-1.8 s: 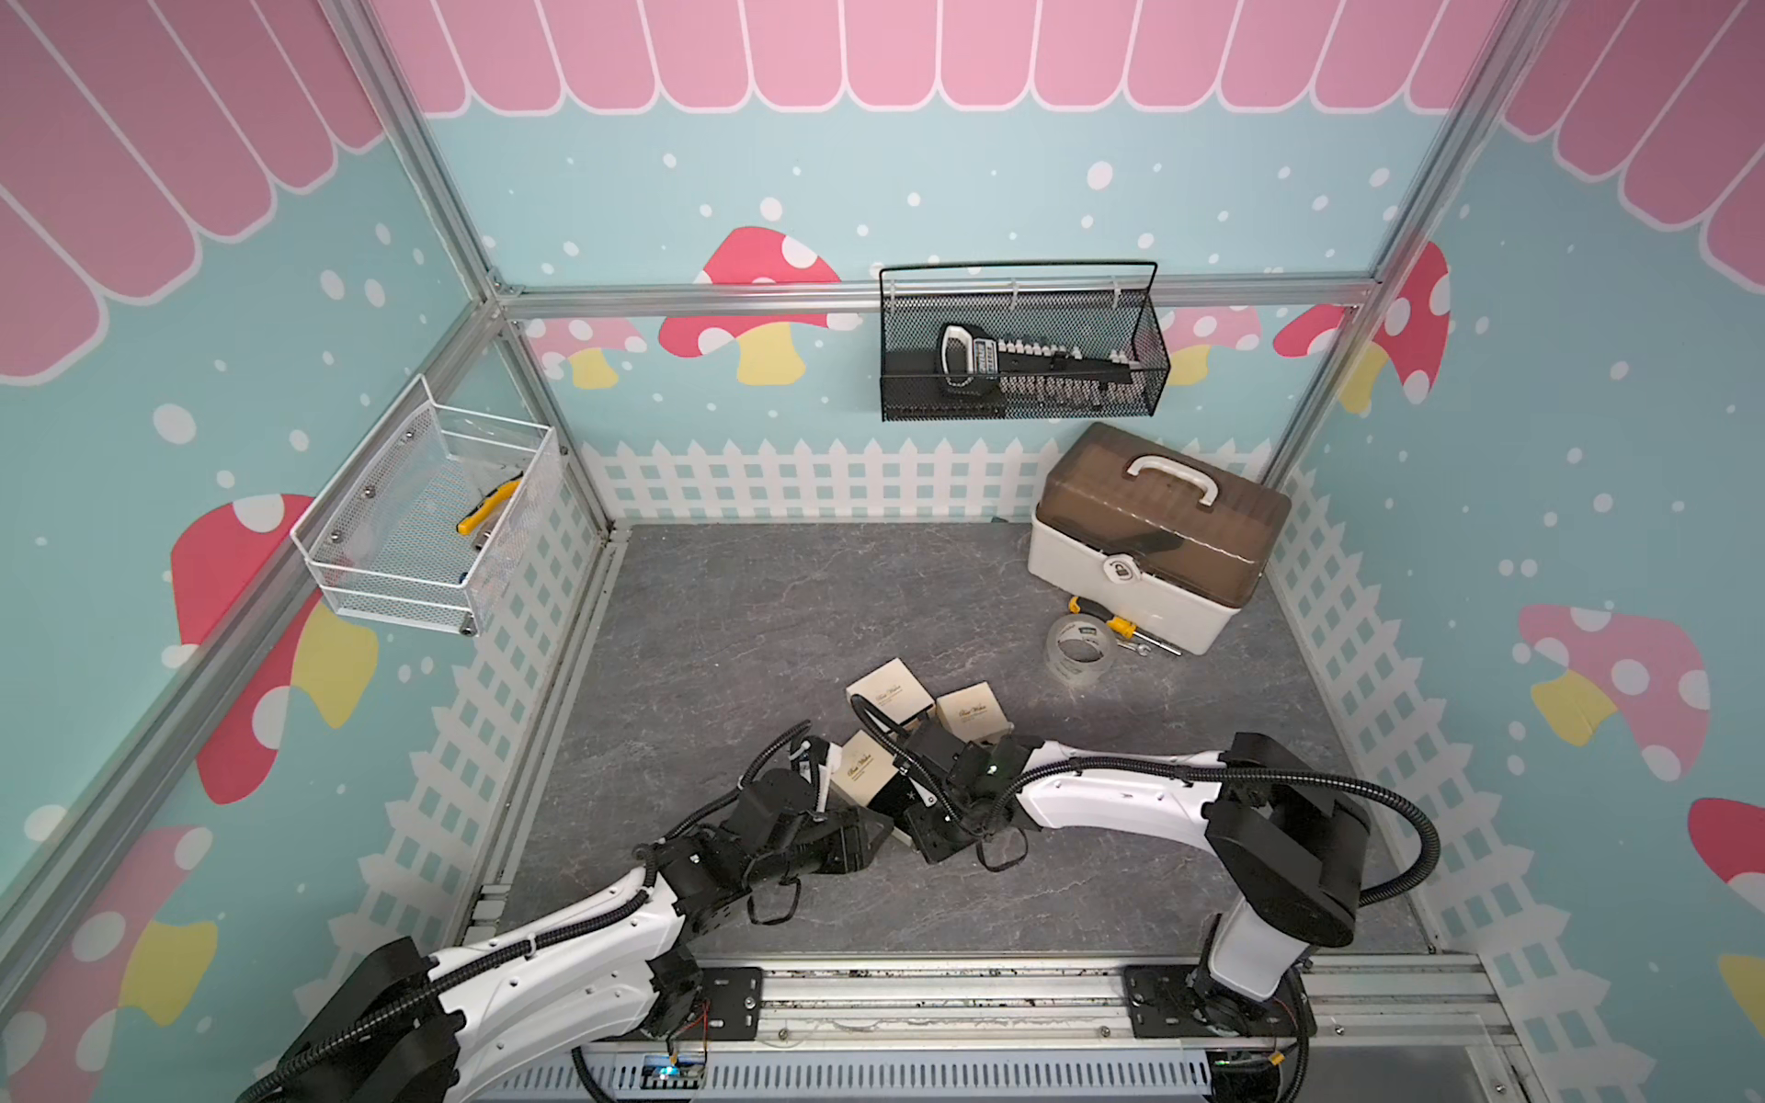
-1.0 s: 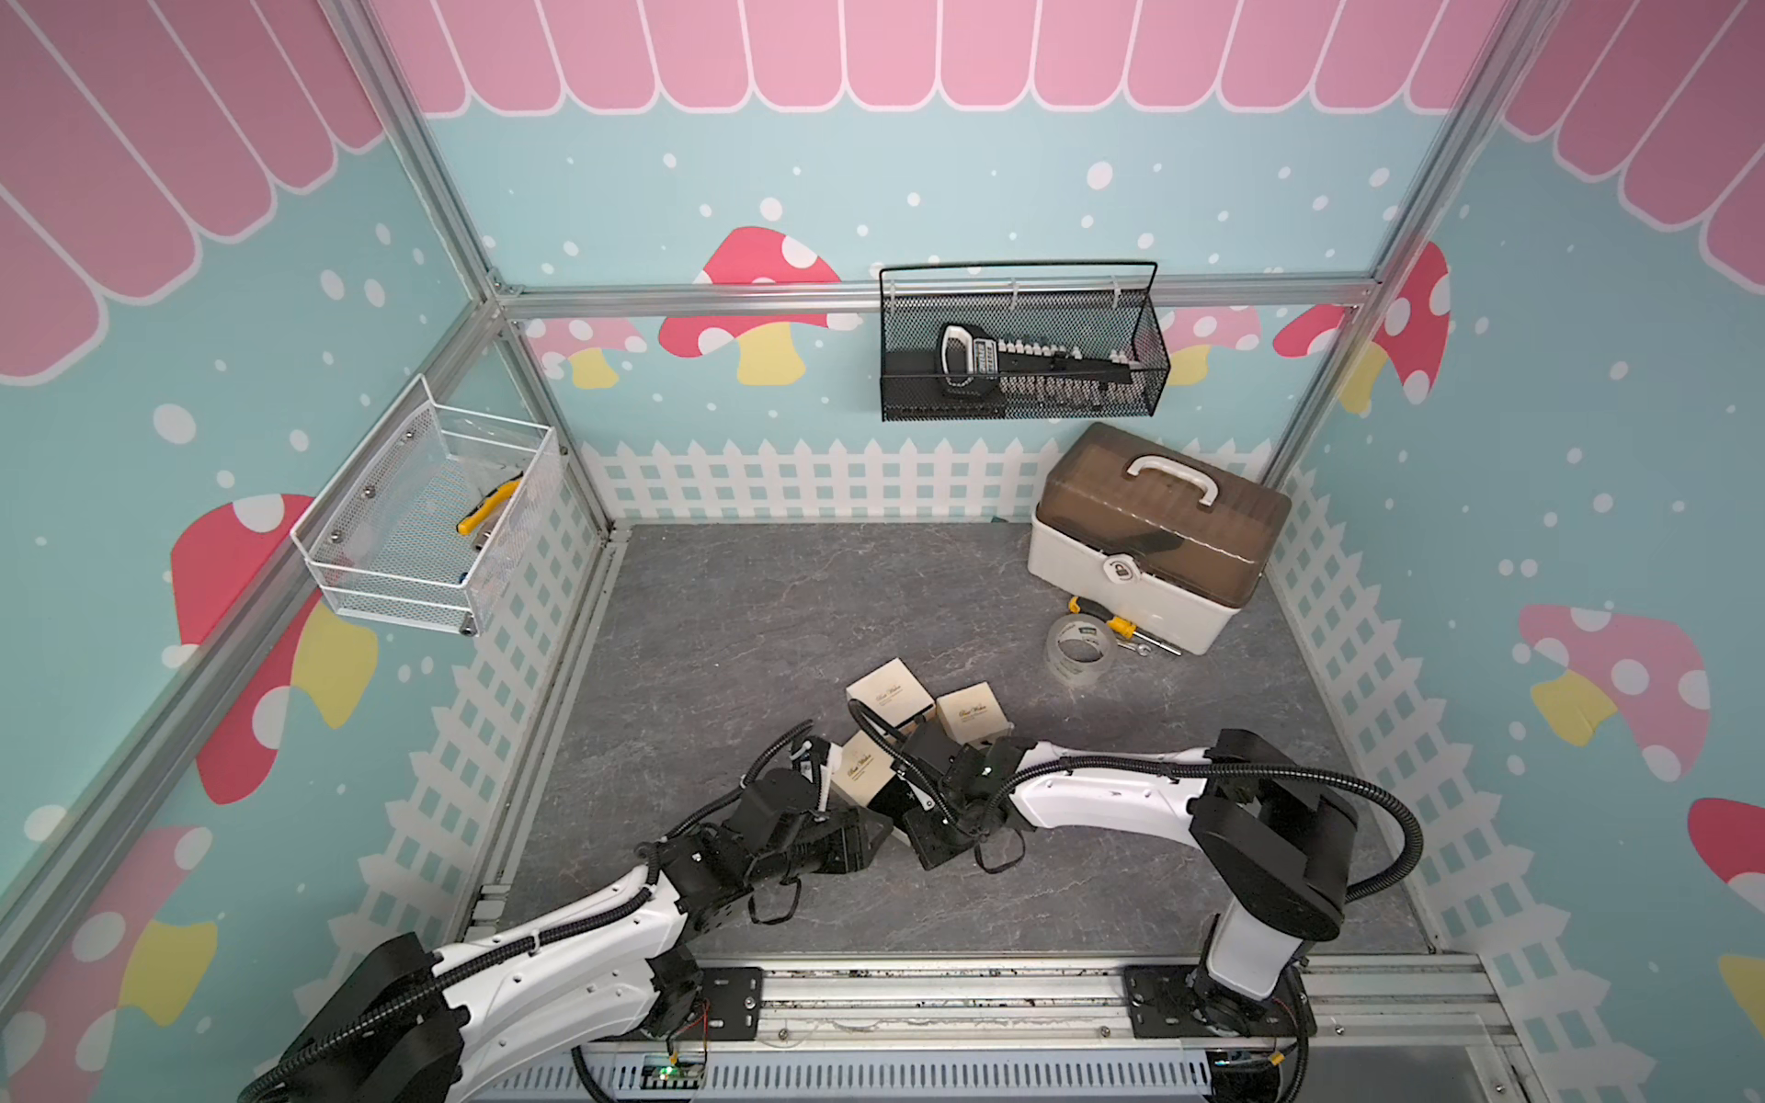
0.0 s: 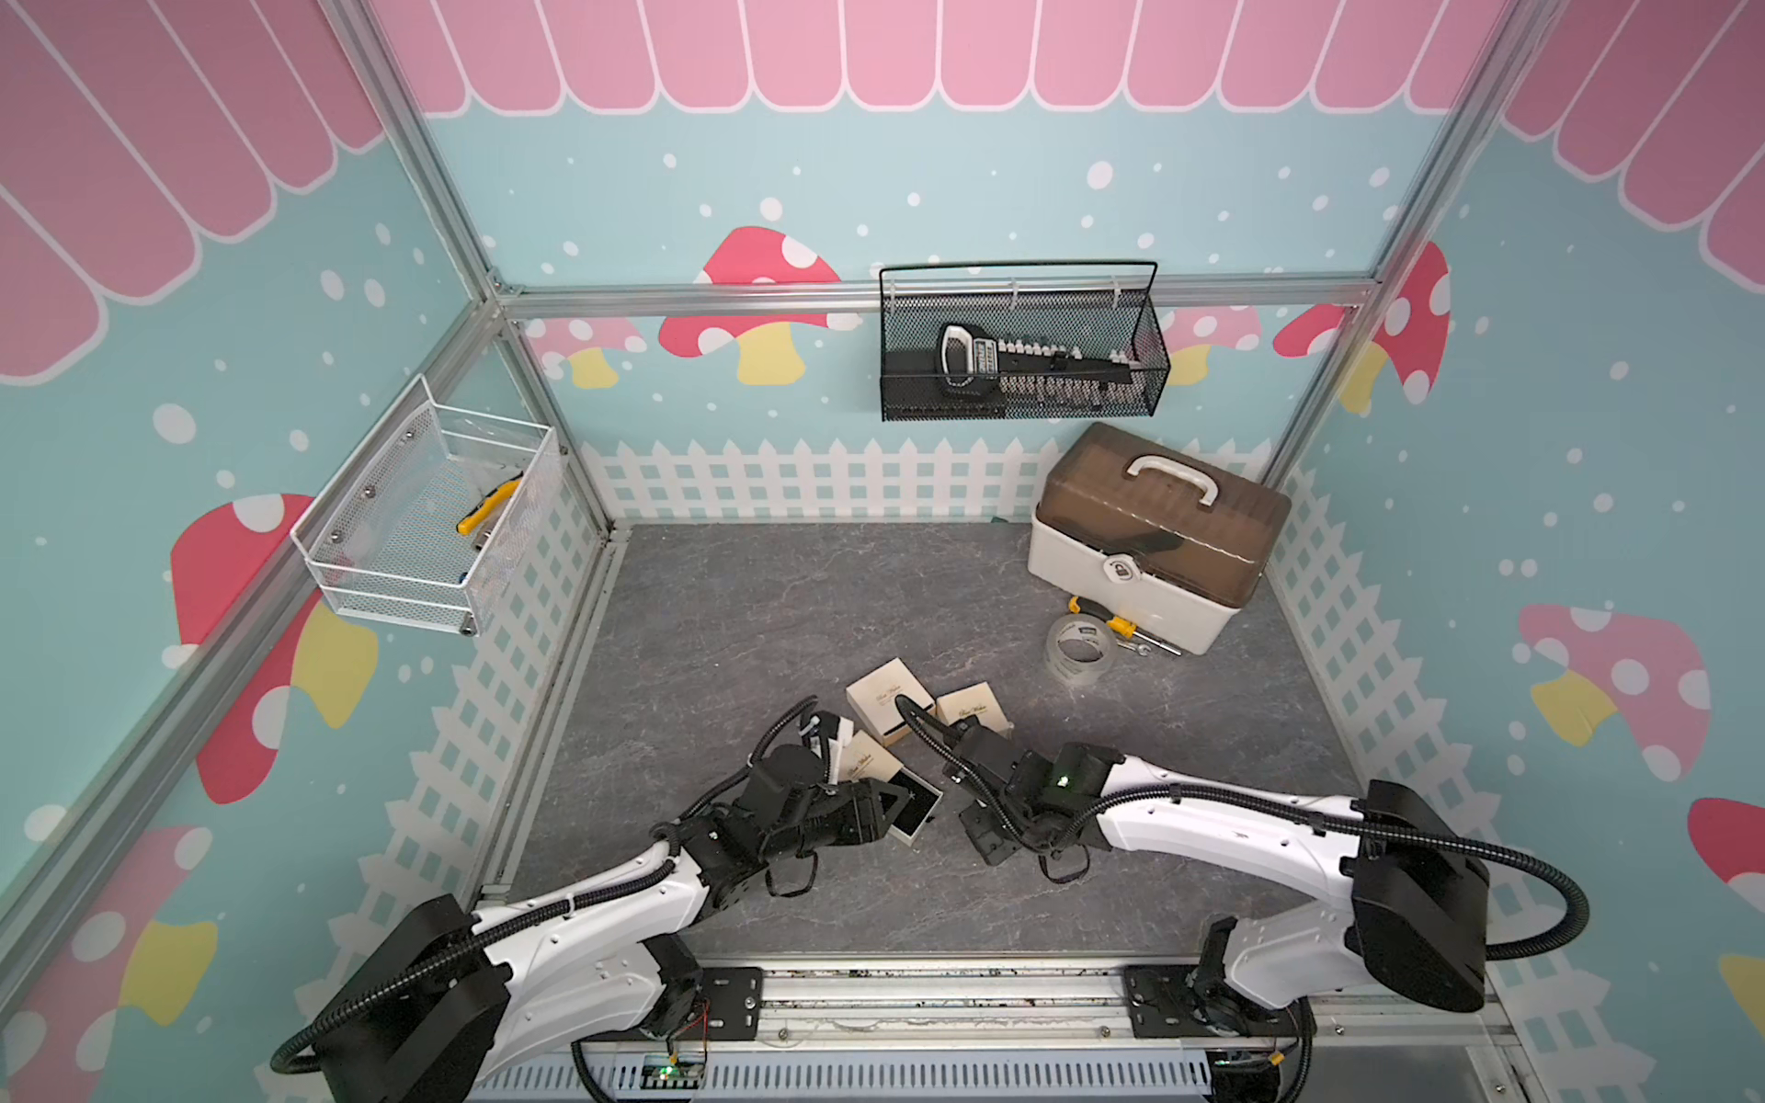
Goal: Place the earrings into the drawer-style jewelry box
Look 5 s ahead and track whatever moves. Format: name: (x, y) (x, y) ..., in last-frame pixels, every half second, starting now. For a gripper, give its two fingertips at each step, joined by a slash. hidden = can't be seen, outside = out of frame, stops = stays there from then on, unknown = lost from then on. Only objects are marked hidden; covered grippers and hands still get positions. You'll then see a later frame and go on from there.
robot's left gripper: (876, 799)/(906, 796) (841, 794)/(877, 778) (870, 745)/(902, 731) (854, 721)/(885, 708) (834, 789)/(864, 773) stops
robot's right gripper: (986, 819)/(986, 819) (978, 765)/(978, 765) (979, 738)/(980, 738) (971, 744)/(971, 744) (919, 755)/(919, 755) (887, 767)/(887, 766) (883, 775)/(883, 775) (880, 781)/(880, 780) stops

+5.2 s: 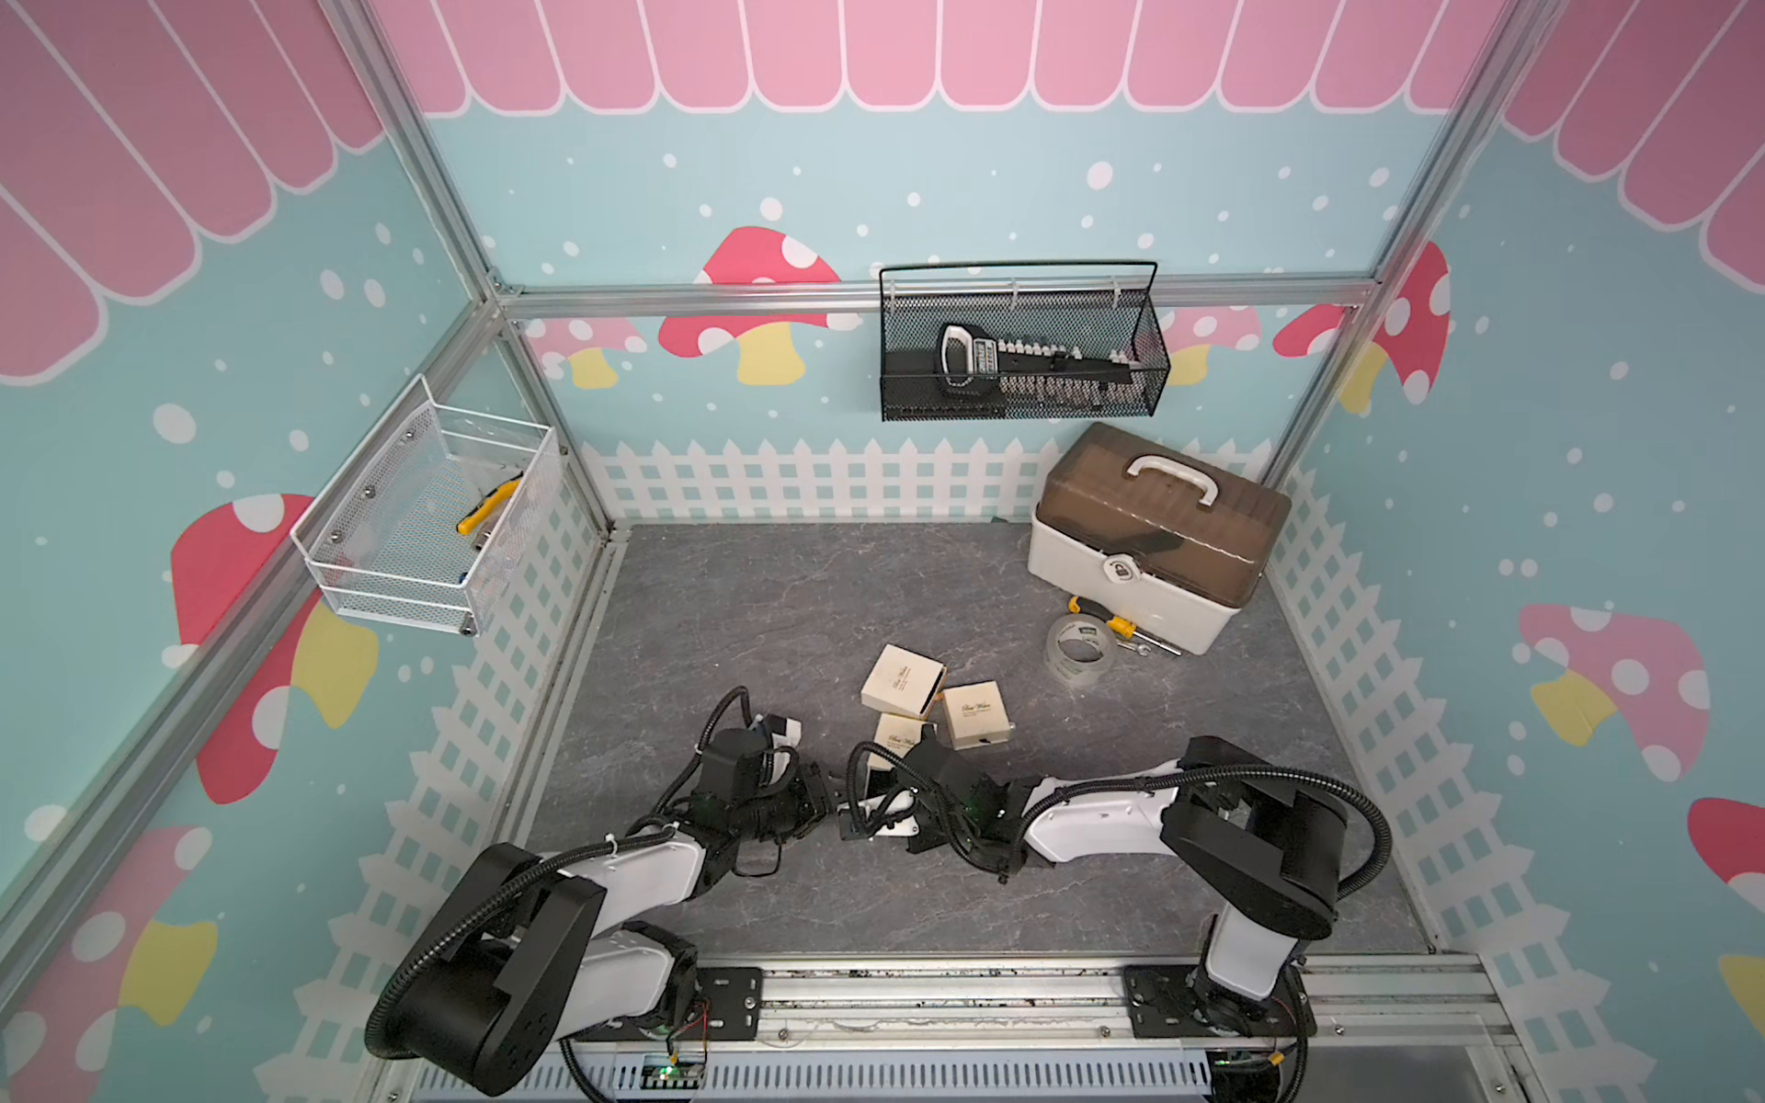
robot's right gripper: (885, 795)/(885, 794) (885, 797)/(885, 797) (883, 800)/(883, 795) (881, 795)/(880, 783) (885, 759)/(885, 758) (884, 762)/(884, 762) (885, 774)/(885, 774) (881, 784)/(881, 784) (881, 789)/(881, 788) (879, 796)/(879, 796) (878, 803)/(878, 802)

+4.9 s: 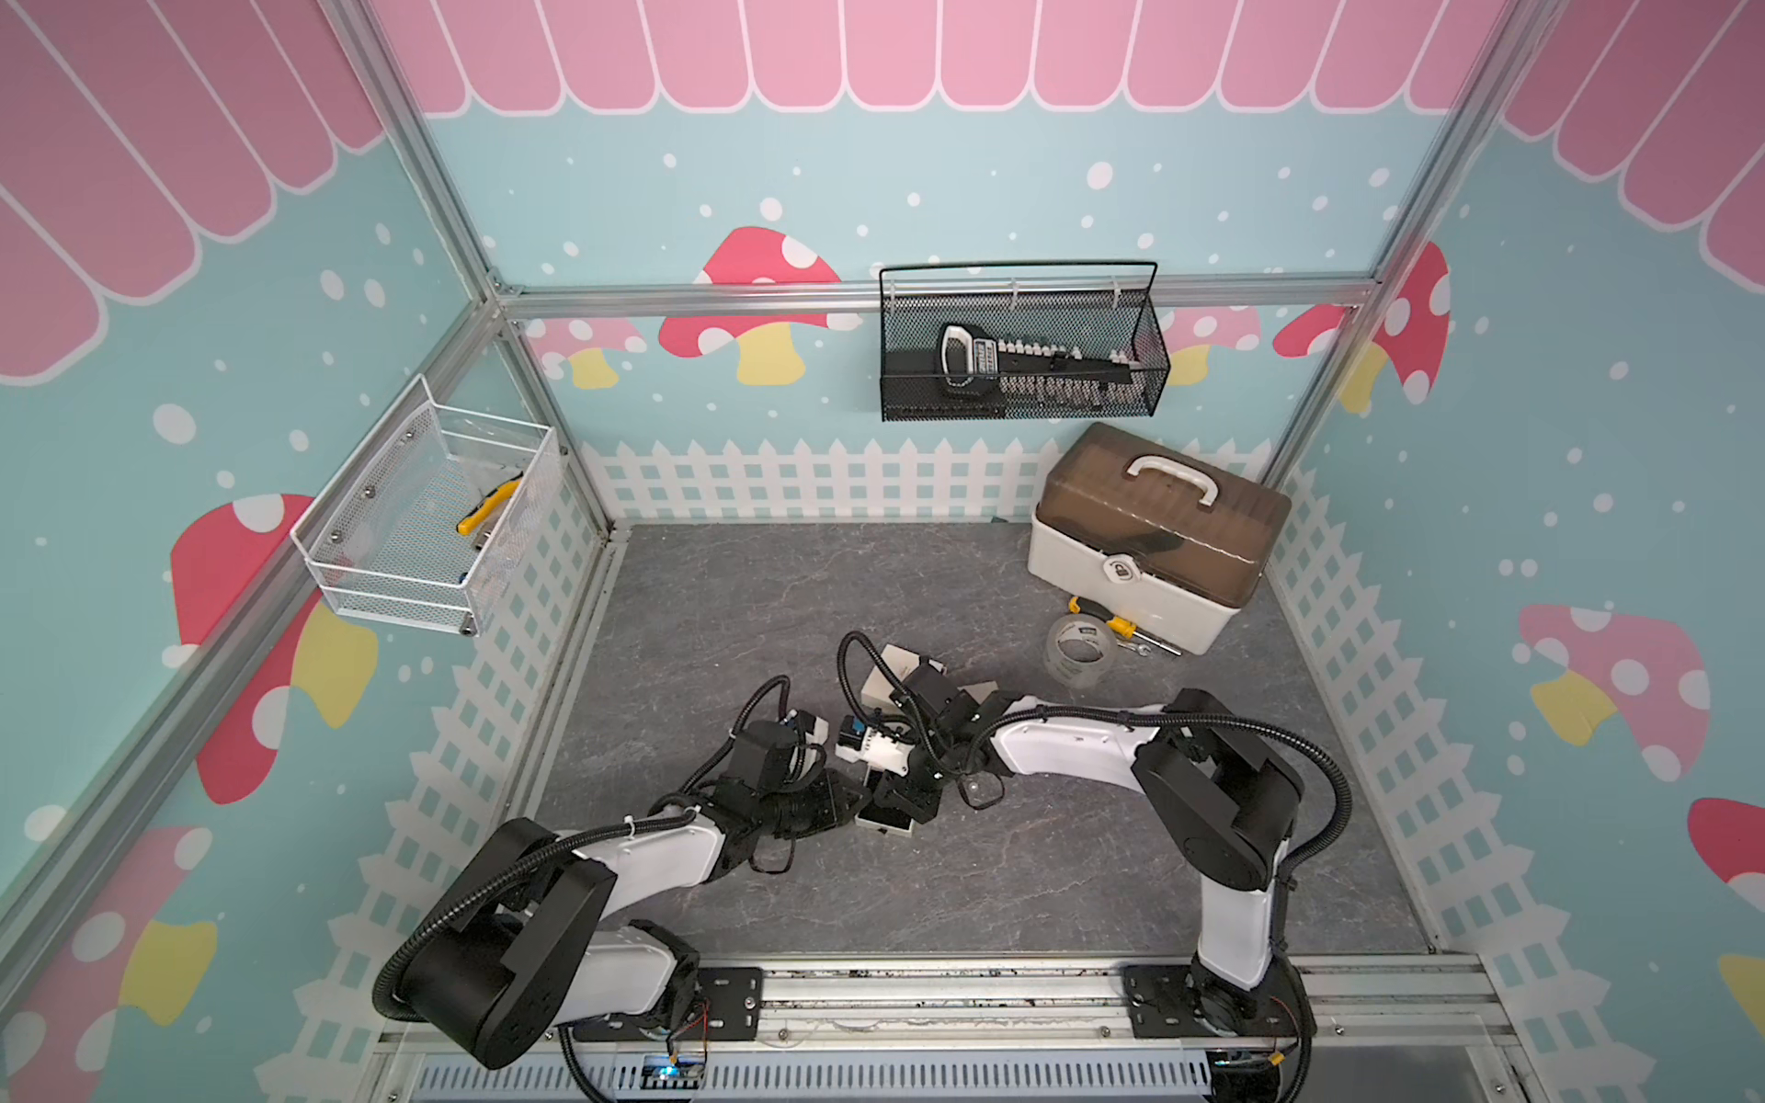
robot's left gripper: (860, 800)/(870, 797) (855, 792)/(870, 787) (850, 788)/(866, 783) (851, 788)/(868, 783) (851, 788)/(869, 783) (851, 788)/(868, 783) (840, 781)/(858, 774) (841, 723)/(863, 718) (834, 718)/(867, 710) (816, 744)/(853, 735) (804, 753)/(853, 740)
robot's right gripper: (878, 802)/(878, 802) (876, 782)/(876, 781) (879, 790)/(883, 778) (879, 791)/(882, 781) (878, 793)/(882, 783) (880, 788)/(880, 788) (877, 776)/(880, 769) (920, 743)/(920, 743) (938, 745)/(938, 745) (894, 749)/(895, 748) (937, 739)/(939, 737)

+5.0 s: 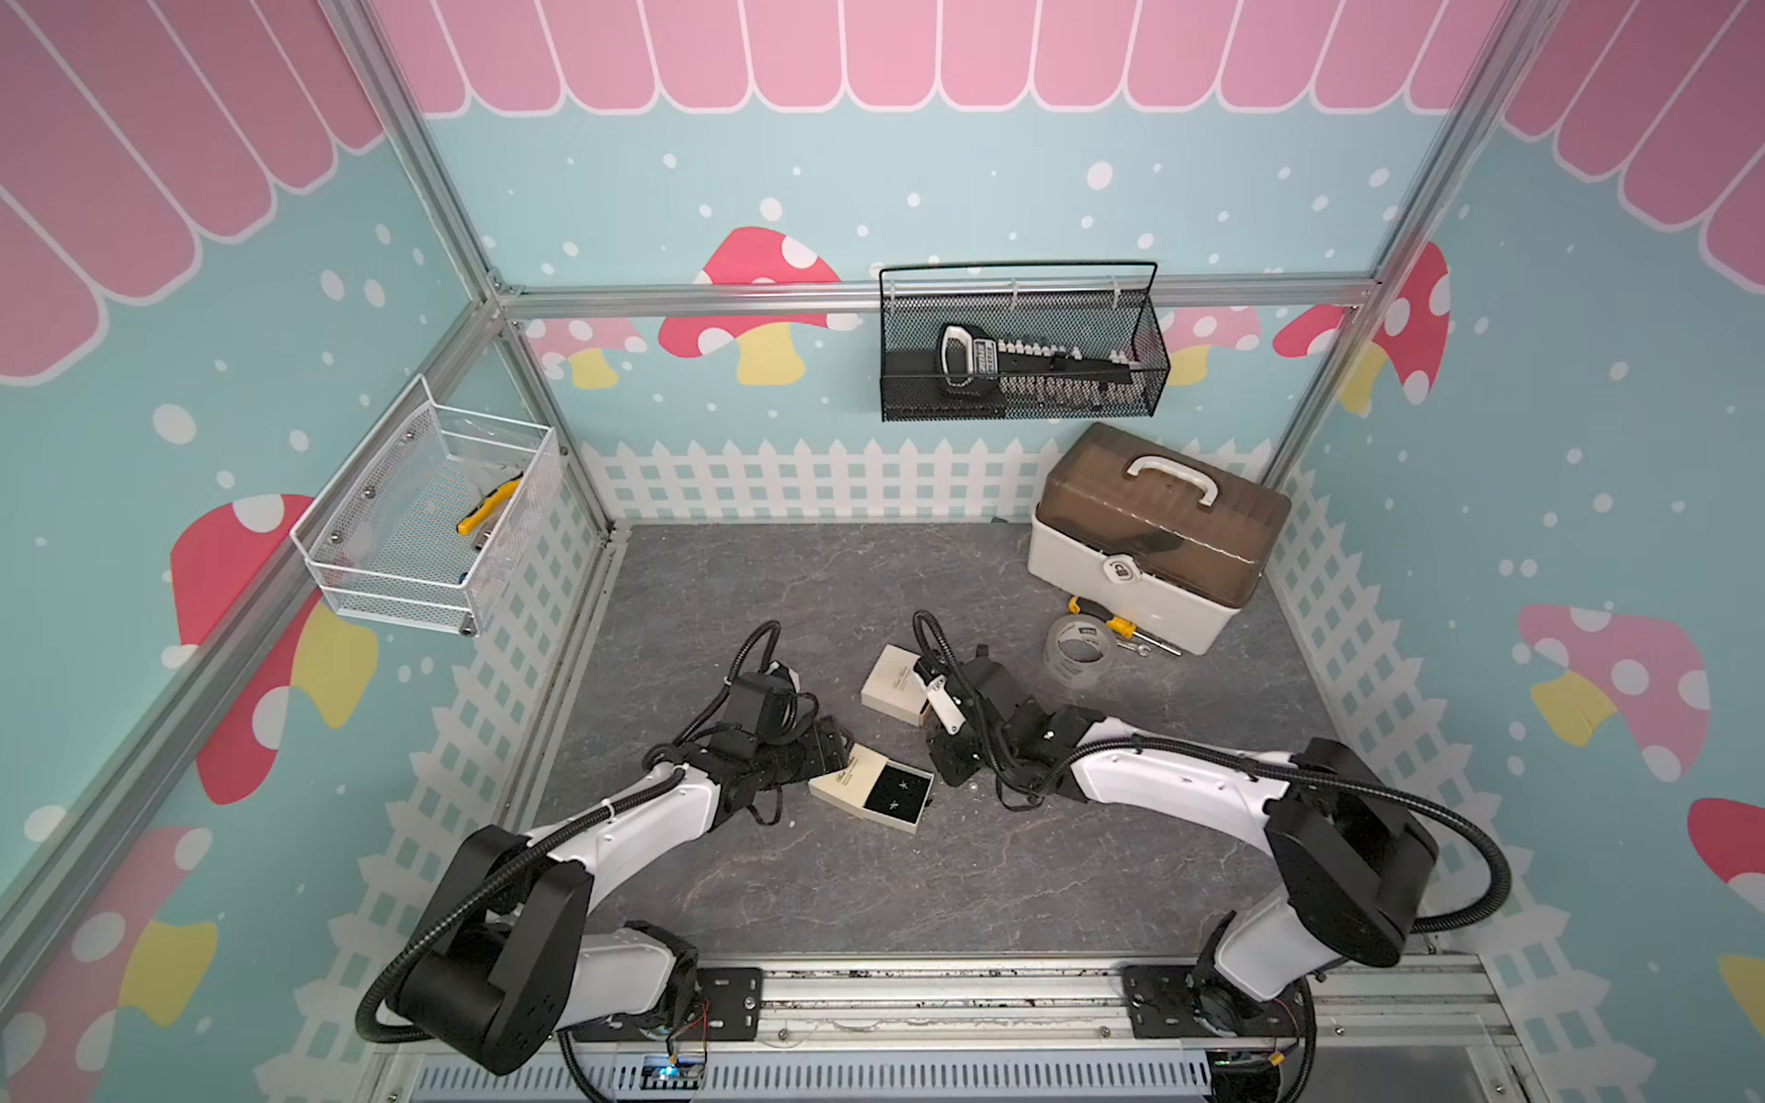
cream drawer-style jewelry box: (874, 789) (885, 791) (891, 791) (879, 787) (839, 766) (794, 722) (764, 678) (764, 678) hidden hidden (764, 678)
cream drawer-style jewelry box: (902, 684) (902, 684) (902, 684) (902, 684) (902, 684) (902, 684) (902, 684) (902, 684) (902, 684) (892, 705) (868, 775)
robot's left gripper: (803, 753)/(852, 739) (836, 767)/(876, 760) (838, 781)/(877, 774) (846, 783)/(882, 777) (815, 755)/(848, 740) (757, 701)/(787, 677) (720, 681)/(761, 646) (813, 649)/(858, 631) (833, 666)/(877, 651) (815, 679)/(860, 663) (795, 727)/(842, 710)
robot's right gripper: (930, 737)/(933, 735) (958, 794)/(959, 794) (954, 806)/(954, 806) (927, 797)/(927, 796) (874, 769)/(875, 769) (810, 705)/(810, 704) (811, 680)/(826, 671) (910, 642)/(936, 632) (897, 641)/(919, 632) (888, 682)/(901, 675) (853, 756)/(868, 741)

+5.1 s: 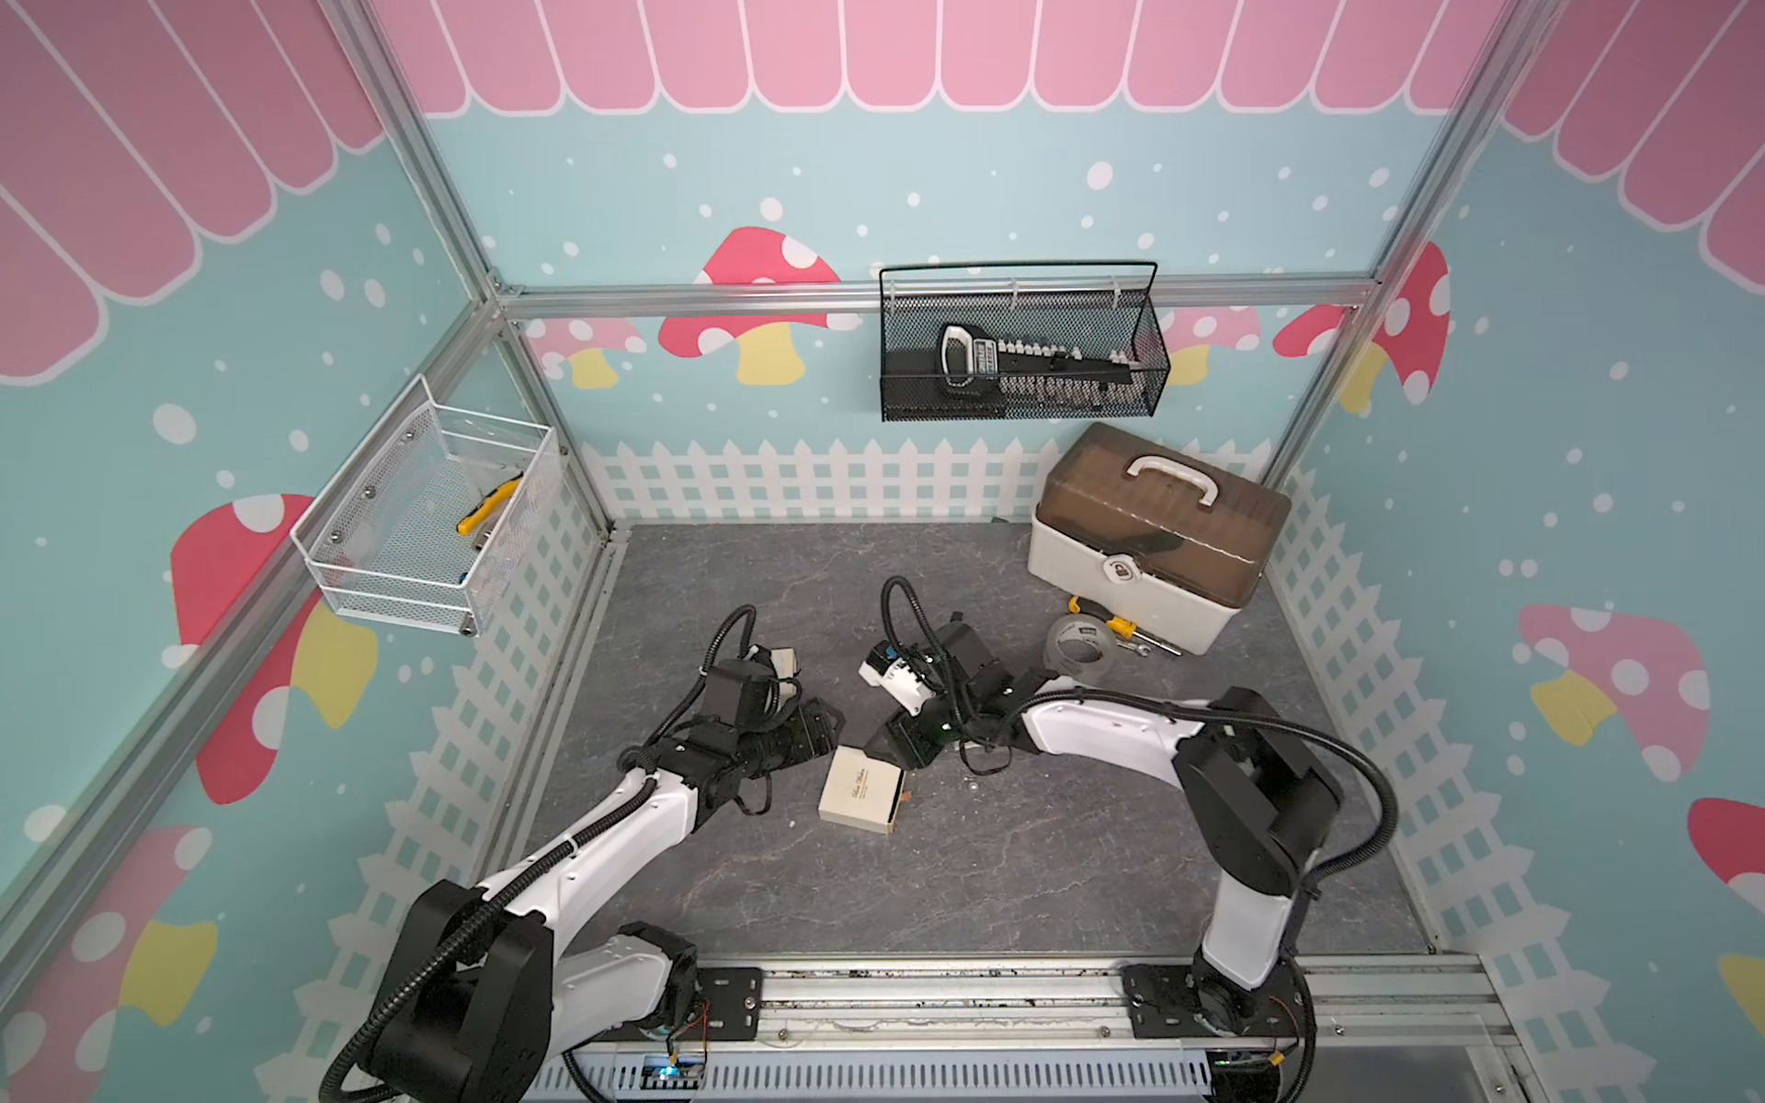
robot's left gripper: (796, 736)/(842, 719) (817, 767)/(858, 756) (823, 783)/(857, 775) stops
robot's right gripper: (867, 749)/(884, 732) (920, 778)/(942, 765) (912, 792)/(936, 784) (905, 802)/(921, 795) (902, 807)/(913, 802) (905, 804)/(905, 804) (920, 814)/(920, 814) (916, 801)/(927, 798) (909, 800)/(918, 798) (903, 796)/(911, 795) (904, 793)/(904, 793)

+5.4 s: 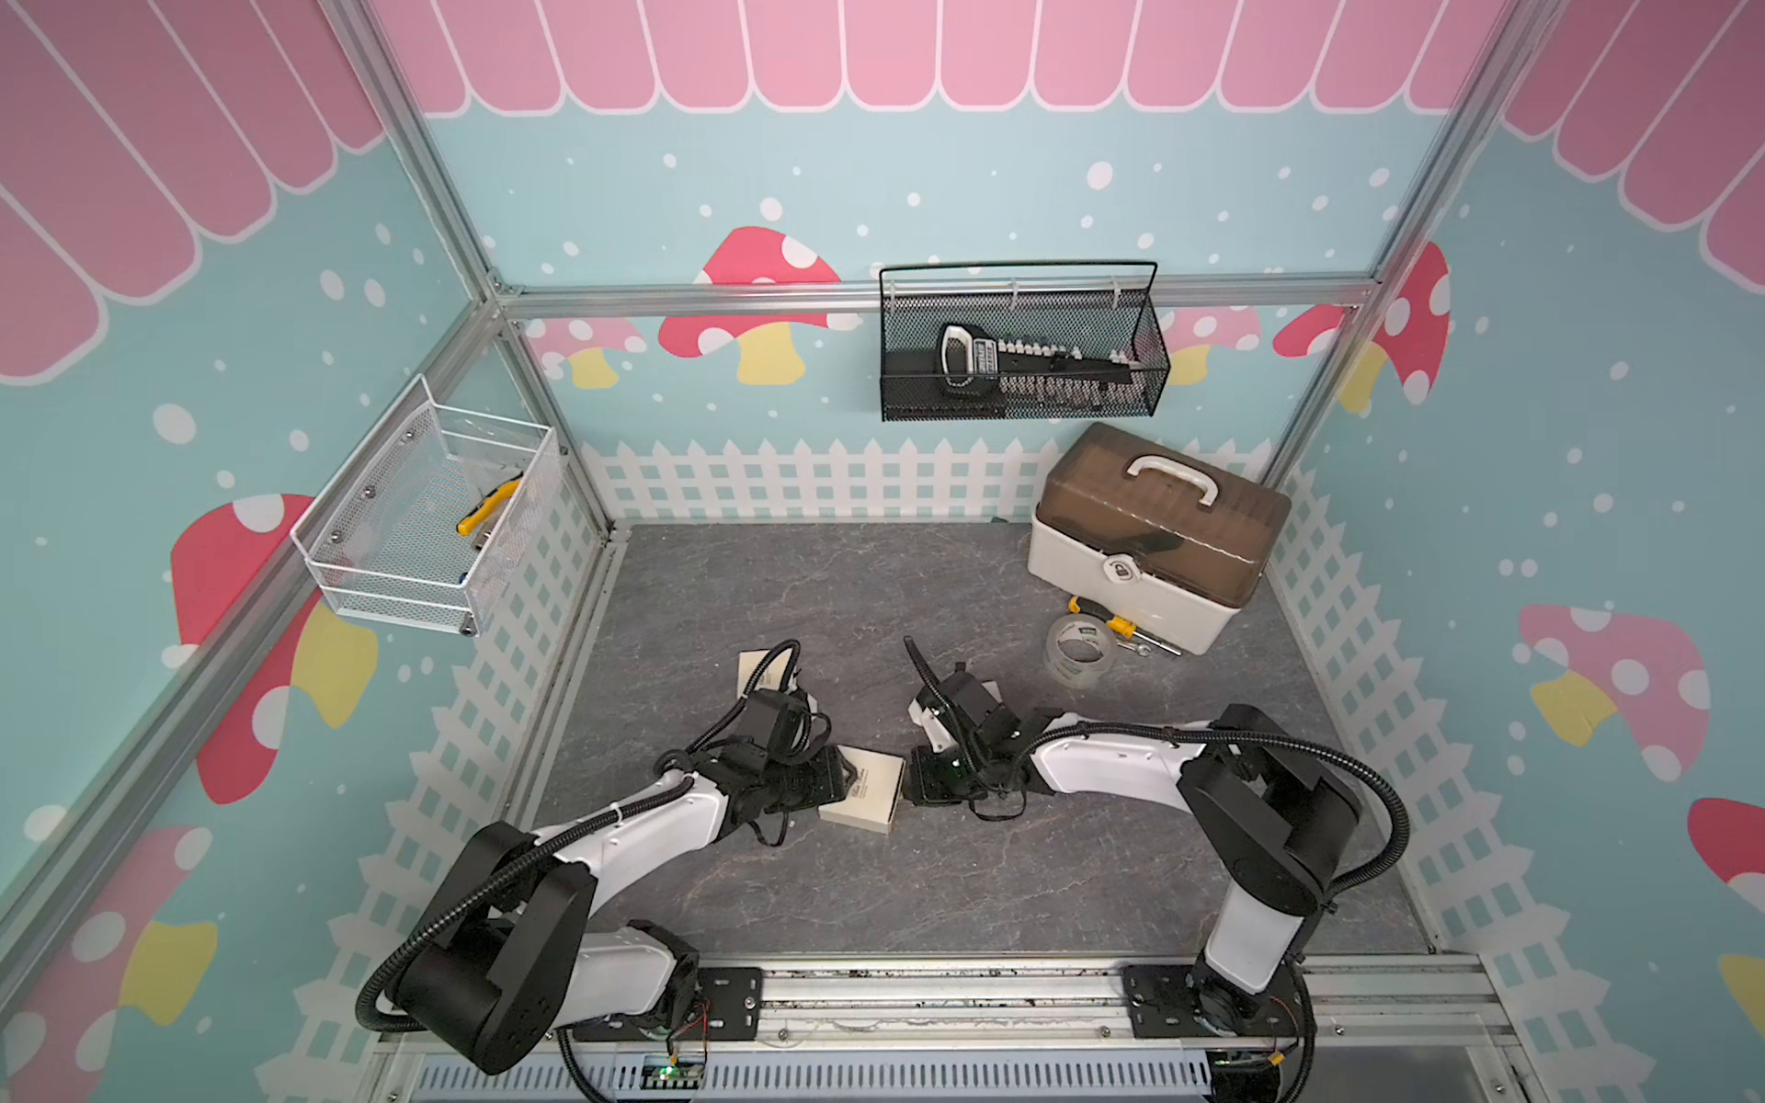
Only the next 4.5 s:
cream drawer-style jewelry box: (863, 789) (869, 789) (869, 789) (869, 789) (869, 789) (876, 787) (882, 786) (891, 787) (899, 791) (905, 797)
robot's right gripper: (905, 792)/(906, 792) (934, 802)/(935, 802) (921, 779)/(938, 779) (906, 785)/(924, 785) (905, 775)/(921, 772) (918, 774)/(927, 772) (935, 777)/(942, 775) (953, 776)/(955, 775) (962, 776)/(962, 776) (970, 789)/(970, 789)

